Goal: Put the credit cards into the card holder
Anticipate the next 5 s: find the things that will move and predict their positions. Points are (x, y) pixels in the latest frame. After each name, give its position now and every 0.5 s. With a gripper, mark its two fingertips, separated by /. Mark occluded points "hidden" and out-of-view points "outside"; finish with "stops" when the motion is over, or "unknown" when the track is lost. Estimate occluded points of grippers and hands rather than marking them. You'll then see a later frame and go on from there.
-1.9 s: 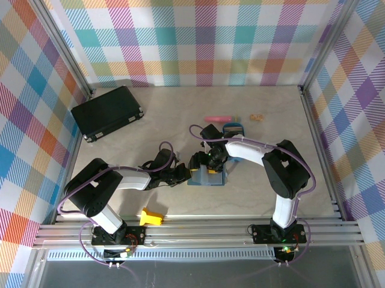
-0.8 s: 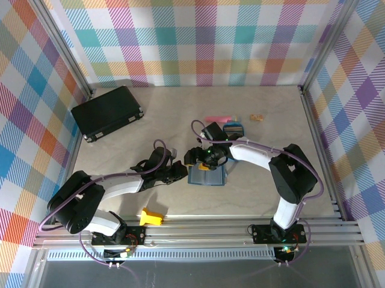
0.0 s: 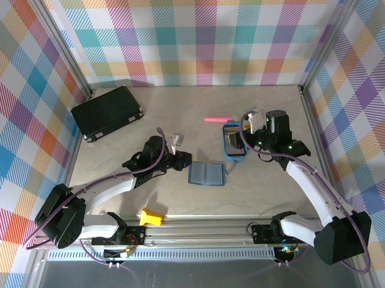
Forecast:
pink tube: (222, 119) (222, 119) (222, 119) (222, 119) (222, 119) (222, 118) (222, 115) (222, 111) stops
white credit card: (235, 144) (235, 143) (235, 143) (235, 143) (235, 143) (234, 141) (233, 138) (233, 137) stops
robot's left gripper: (192, 157)/(193, 157) (196, 153)/(201, 165) (197, 156)/(201, 171) (198, 155)/(202, 170) stops
robot's right gripper: (232, 135)/(245, 128) (242, 141)/(251, 126) (238, 146)/(238, 129) (234, 146)/(232, 130) (235, 146)/(233, 130) (235, 145)/(233, 130) (233, 139)/(232, 128) (233, 136)/(233, 128) (233, 132)/(233, 129) (234, 132)/(234, 131) (235, 134)/(235, 134)

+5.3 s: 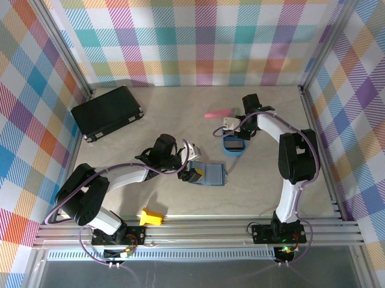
white credit card: (233, 134) (233, 133) (232, 125) (230, 117) (228, 110) (223, 112) (219, 113) (219, 115) stops
robot's left gripper: (199, 158)/(203, 173) (199, 158)/(203, 173) (200, 150)/(206, 164) (196, 121)/(203, 120) (199, 114)/(201, 107) (212, 115)/(212, 112) (213, 114)/(213, 114) (213, 117)/(213, 117) stops
robot's right gripper: (236, 133)/(236, 133) (237, 135)/(237, 135) (242, 118)/(242, 118) (243, 109)/(243, 109) (232, 109)/(232, 109) (224, 111)/(224, 111) (226, 109)/(226, 113) (232, 116)/(232, 121) (231, 117)/(231, 121) stops

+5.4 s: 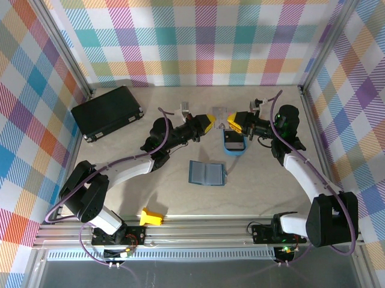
white credit card: (220, 118) (221, 118) (221, 146) (218, 156) (215, 167) (212, 170) (211, 172) (209, 173) (208, 174) stops
robot's left gripper: (215, 119)/(215, 119) (216, 120)/(216, 119) (197, 137)/(201, 133) (192, 163)/(198, 159) (195, 166)/(197, 164) (191, 168)/(194, 166) stops
robot's right gripper: (228, 118)/(228, 120) (228, 119)/(228, 119) (227, 146)/(227, 146) (222, 167)/(222, 167) (220, 168)/(220, 168) (217, 170)/(217, 170) (215, 172)/(215, 172) (213, 172)/(213, 172) (212, 174)/(212, 174) (210, 172)/(210, 172) (209, 172)/(209, 172)

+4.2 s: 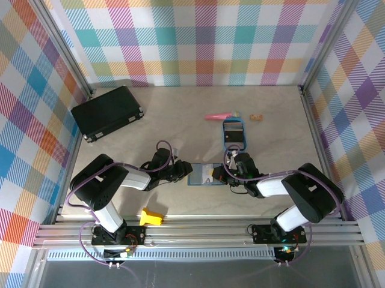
robot's right gripper: (212, 173)/(212, 173) (210, 172)/(210, 172) (209, 173)/(209, 173) (207, 172)/(208, 172) (207, 154)/(213, 155) (208, 172)/(215, 173) (202, 176)/(210, 177) (201, 176)/(209, 177) (198, 175)/(205, 177) (202, 170)/(209, 171) (206, 172)/(215, 173)

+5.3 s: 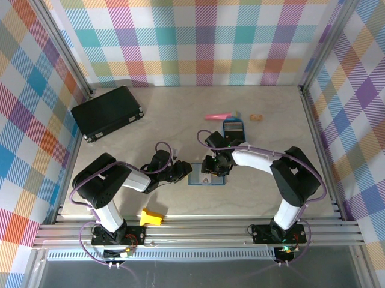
white credit card: (205, 174) (205, 174) (202, 174) (199, 174) stops
robot's left gripper: (191, 170)/(193, 169) (191, 170)/(193, 169) (191, 170)/(193, 169) (191, 170)/(193, 169) (191, 170)/(193, 169) (191, 170)/(193, 169) (191, 170)/(193, 169) (191, 170)/(193, 168) (187, 164)/(190, 162) (182, 169)/(186, 167) (181, 169)/(185, 167)
robot's right gripper: (205, 172)/(213, 173) (204, 173)/(211, 174) (203, 173)/(209, 173) (199, 172)/(205, 173) (198, 173)/(203, 174) (197, 173)/(202, 174) (197, 173)/(202, 174) (201, 170)/(209, 171) (203, 167)/(212, 167) (206, 165)/(216, 165) (207, 167)/(216, 167)

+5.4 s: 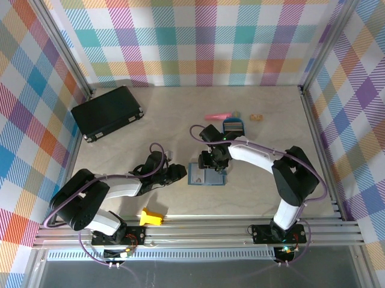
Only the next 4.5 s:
robot's right gripper: (204, 166)/(214, 166) (205, 170)/(216, 169) (208, 169)/(220, 168) (205, 170)/(218, 170) (200, 169)/(212, 170) (202, 167)/(213, 168) (205, 166)/(218, 166) (205, 168)/(218, 167) (197, 168)/(209, 169) (195, 168)/(207, 170)

